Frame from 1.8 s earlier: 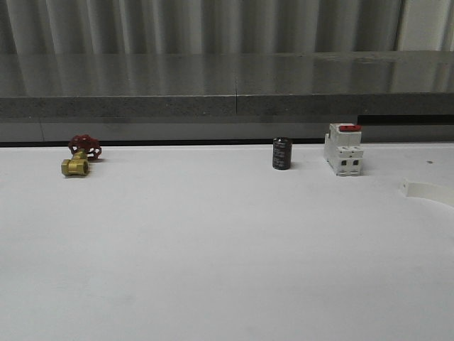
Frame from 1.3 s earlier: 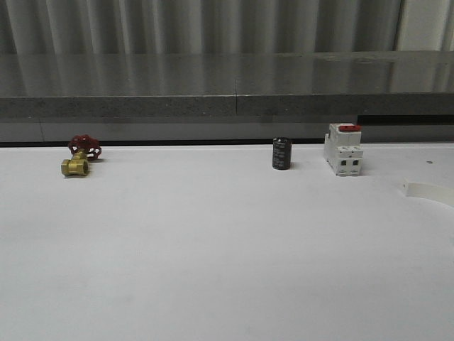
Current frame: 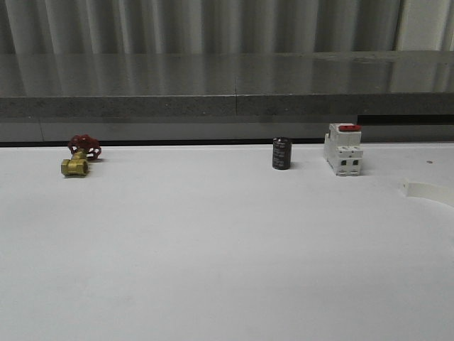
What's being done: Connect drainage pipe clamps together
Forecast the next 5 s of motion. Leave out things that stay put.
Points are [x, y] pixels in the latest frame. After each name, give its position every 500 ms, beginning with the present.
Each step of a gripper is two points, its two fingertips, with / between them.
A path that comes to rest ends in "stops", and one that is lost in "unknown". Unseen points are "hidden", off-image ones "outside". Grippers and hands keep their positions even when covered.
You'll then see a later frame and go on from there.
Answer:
white half-ring pipe clamp: hidden hidden hidden hidden hidden hidden hidden [44, 139] [89, 142] [143, 169] [158, 208]
robot's left gripper: outside outside outside outside outside outside outside outside [95, 151]/[109, 150] [124, 194]/[138, 194] [141, 232]/[154, 232]

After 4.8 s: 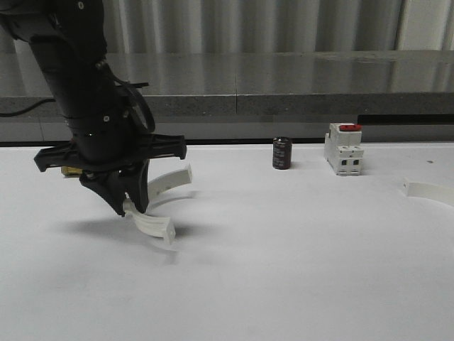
white half-ring pipe clamp: [156, 204] [162, 215] [162, 222] stops
robot's left gripper: [137, 221]/[151, 221] [141, 232]/[156, 233] [126, 230]/[174, 230] [108, 132]/[156, 132] outside outside stops

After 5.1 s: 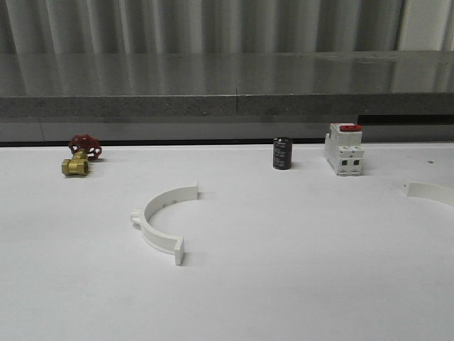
white half-ring pipe clamp: [450, 213] [450, 213] [450, 213] [450, 213] [447, 213] [421, 204] [364, 180] [302, 172] [254, 189] [236, 204] [229, 210]
robot's right gripper: outside outside outside [448, 219]/outside outside outside [396, 183]/[413, 185] [312, 169]/[329, 170] [270, 196]/[286, 197] [252, 203]/[269, 204] [246, 214]/[262, 216]

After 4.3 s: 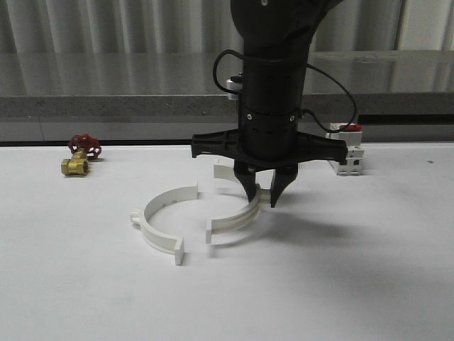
white half-ring pipe clamp: [239, 201] [232, 208] [225, 214] [219, 220] stops
robot's right gripper: [256, 202]/[272, 203] [248, 205]/[264, 207] [241, 216]/[257, 218] [236, 220]/[253, 222] [227, 219]/[261, 223] [225, 218]/[266, 222] [224, 133]/[267, 135] [351, 28]/[400, 24] outside outside outside

